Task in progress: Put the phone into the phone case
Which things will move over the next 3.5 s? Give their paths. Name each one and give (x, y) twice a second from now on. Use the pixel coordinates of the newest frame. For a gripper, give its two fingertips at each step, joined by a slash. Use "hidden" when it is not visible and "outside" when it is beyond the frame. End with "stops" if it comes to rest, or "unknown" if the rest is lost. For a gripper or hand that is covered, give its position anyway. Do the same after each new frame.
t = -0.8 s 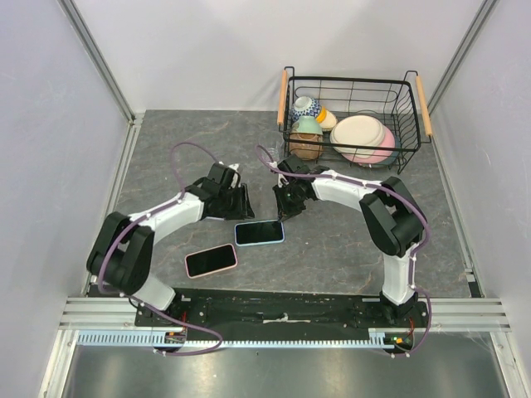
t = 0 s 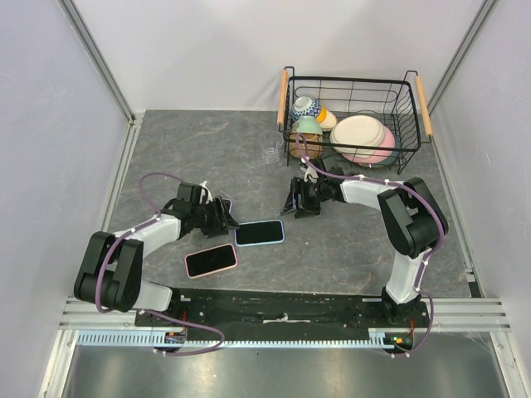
phone in light blue case: (260, 233) (261, 233) (269, 235) (278, 237) stops
robot's left gripper: (228, 231)/(238, 226) (235, 229)/(243, 224) (243, 228)/(250, 224) (255, 229)/(262, 224) (237, 211)/(256, 206) (231, 196)/(253, 195) (216, 184)/(241, 184) (197, 180)/(224, 179)
robot's right gripper: (282, 213)/(295, 215) (282, 213)/(295, 216) (282, 213)/(295, 216) (283, 212)/(296, 215) (288, 200)/(308, 202) (293, 183)/(315, 183) (306, 172)/(331, 171) (338, 166)/(368, 169)

